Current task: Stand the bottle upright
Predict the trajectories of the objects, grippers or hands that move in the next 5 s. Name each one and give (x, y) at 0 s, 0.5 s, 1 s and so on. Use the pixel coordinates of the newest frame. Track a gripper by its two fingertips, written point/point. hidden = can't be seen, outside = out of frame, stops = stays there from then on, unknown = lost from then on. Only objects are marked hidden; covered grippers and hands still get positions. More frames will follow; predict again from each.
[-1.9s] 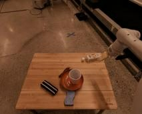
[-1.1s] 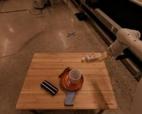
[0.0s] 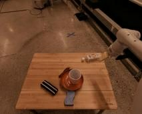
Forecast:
small white-labelled plastic bottle: (92, 58) (92, 58) (92, 58) (92, 58) (92, 58) (92, 58) (92, 58) (91, 60) (91, 61) (90, 62) (90, 62)
robot's right gripper: (110, 59)/(98, 62) (106, 56)/(96, 60) (101, 52)/(93, 59) (97, 50)/(92, 59) (94, 50)/(90, 60) (94, 53)/(90, 62) (94, 55)/(90, 63) (93, 57)/(89, 66) (93, 60)/(90, 69) (94, 58)/(89, 67) (91, 58)/(88, 64)

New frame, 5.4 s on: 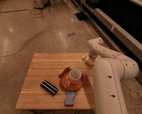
small white-labelled plastic bottle: (91, 63) (95, 66) (98, 69) (101, 70) (102, 71) (101, 71) (101, 71) hidden hidden (97, 70) (96, 69)
robot's right gripper: (92, 62)/(91, 63) (95, 65)/(95, 65) (99, 67)/(95, 72) (104, 66)/(97, 74) (105, 67)/(98, 74) (103, 65)/(96, 73) (101, 63)/(97, 72) (98, 63)/(96, 70) (95, 65)/(95, 66) (93, 64)/(93, 64) (90, 63)/(90, 64)

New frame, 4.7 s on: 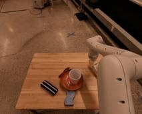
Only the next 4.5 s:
small white-labelled plastic bottle: (97, 70) (95, 69) (92, 65) (92, 59) (92, 56) (93, 57) (93, 57) (92, 58) (90, 59) (89, 60)
robot's right gripper: (92, 64)/(92, 64) (90, 62)/(89, 63) (88, 58)/(88, 59) (89, 53)/(89, 53) (92, 50)/(91, 50) (93, 52)/(93, 52) (96, 51)/(91, 55) (98, 51)/(88, 59) (96, 53)/(86, 60) (97, 53)/(87, 60)

